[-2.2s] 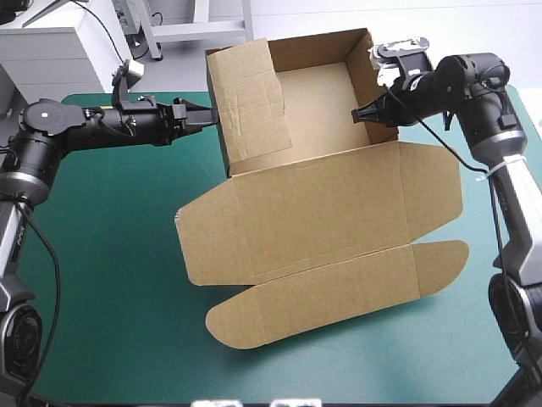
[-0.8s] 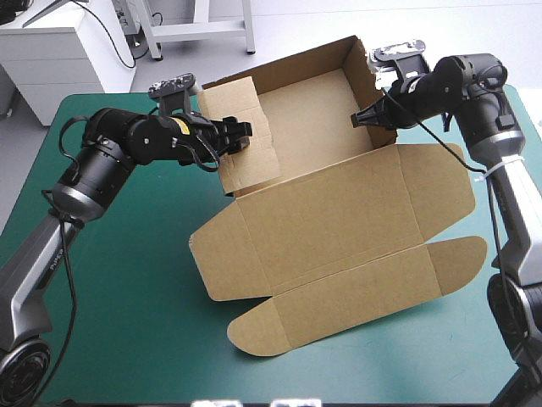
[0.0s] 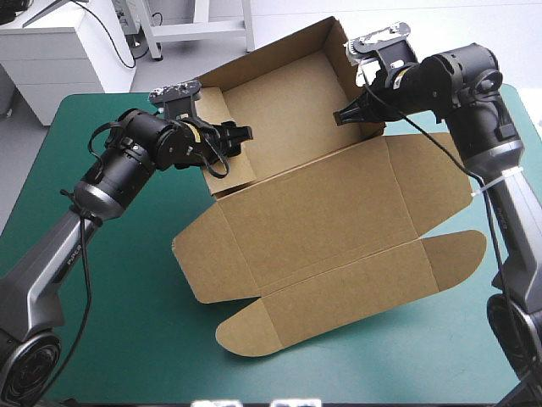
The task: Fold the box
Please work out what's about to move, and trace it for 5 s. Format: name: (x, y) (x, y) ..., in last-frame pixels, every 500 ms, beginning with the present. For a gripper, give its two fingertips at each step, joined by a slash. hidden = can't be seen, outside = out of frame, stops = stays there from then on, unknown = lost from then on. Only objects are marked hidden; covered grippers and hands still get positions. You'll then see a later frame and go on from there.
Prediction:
brown cardboard box: (323, 194) (326, 195) (311, 197) (306, 210) (309, 230) (311, 249) (309, 256) (307, 259) (306, 261) (310, 261) (313, 261)
left gripper: (239, 150)/(216, 150) (226, 149)/(208, 153) (218, 150)/(201, 153) (222, 157)/(206, 158) (234, 167)/(220, 168) (245, 177)/(233, 177) (247, 182)/(236, 182) (246, 187)/(235, 187) (246, 189)/(235, 189) (252, 190)/(233, 188) (259, 191)/(231, 187)
right gripper: (354, 106)/(361, 103) (357, 107)/(364, 104) (352, 112)/(359, 110) (353, 127)/(360, 126) (360, 149)/(366, 148) (365, 169)/(371, 169) (362, 176)/(369, 176) (359, 180)/(366, 180) (357, 182)/(363, 182) (351, 184)/(370, 182) (345, 186)/(377, 181)

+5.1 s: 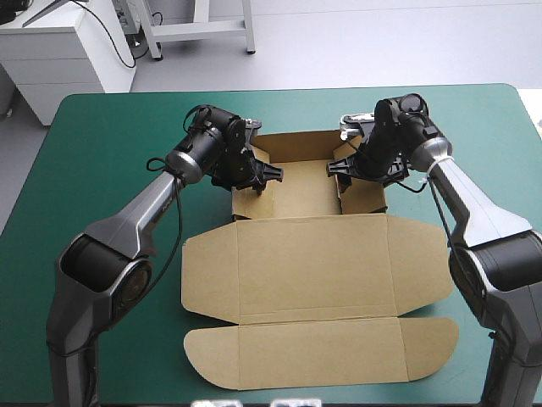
brown cardboard box: (314, 261) (314, 259) (314, 259) (314, 259) (315, 260) (316, 261) (329, 189) (416, 134) (442, 184) (444, 199) (445, 203)
left gripper: (260, 192)/(230, 187) (246, 173)/(216, 168) (242, 149)/(208, 141) (204, 207)/(175, 189) (185, 259)/(163, 230) (166, 310)/(151, 271) (155, 332)/(144, 286) (155, 332)/(145, 286) (155, 332)/(145, 287) (155, 329)/(144, 281) (154, 324)/(143, 275)
right gripper: (344, 187)/(379, 181) (344, 165)/(379, 159) (358, 158)/(394, 152) (361, 196)/(393, 189) (362, 194)/(384, 190) (364, 193)/(375, 191) (377, 130)/(384, 128) (486, 86)/(493, 86) (514, 142)/(521, 145) (478, 162)/(491, 157) (433, 171)/(453, 157)

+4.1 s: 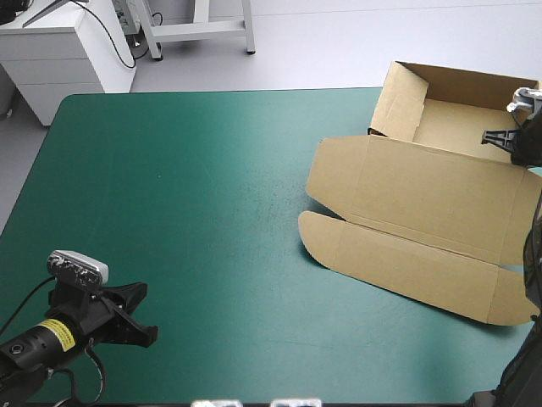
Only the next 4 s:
brown cardboard box: (444, 195) (444, 200) (445, 204) stops
left gripper: (155, 332)/(145, 287) (155, 328)/(144, 280) (154, 323)/(143, 274) (157, 321)/(144, 272) (153, 331)/(141, 281) (129, 367)/(118, 305) (119, 382)/(108, 318) (119, 382)/(108, 318) (117, 378)/(104, 317)
right gripper: (516, 154)/(523, 157) (471, 163)/(484, 157) (425, 172)/(446, 158) (405, 217)/(427, 190) (422, 309)/(440, 262) (435, 360)/(461, 303) (441, 376)/(472, 318) stops

